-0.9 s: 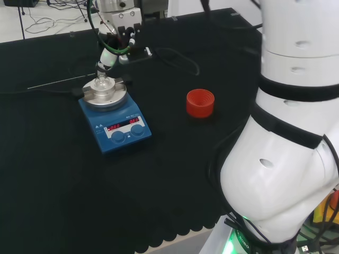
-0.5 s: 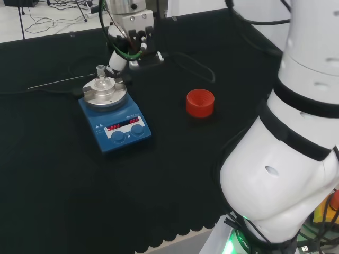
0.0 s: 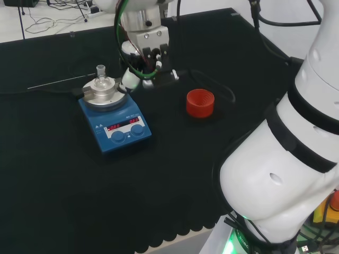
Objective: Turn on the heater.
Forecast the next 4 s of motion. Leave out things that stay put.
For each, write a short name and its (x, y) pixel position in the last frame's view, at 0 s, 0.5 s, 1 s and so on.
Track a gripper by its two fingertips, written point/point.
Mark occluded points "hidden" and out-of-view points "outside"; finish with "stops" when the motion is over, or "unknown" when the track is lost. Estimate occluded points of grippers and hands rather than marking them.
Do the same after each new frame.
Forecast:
robot gripper: (121, 89)/(128, 91) (132, 108)/(139, 109) (136, 120)/(144, 120) (131, 133)/(139, 133) (131, 145)/(139, 143) stops

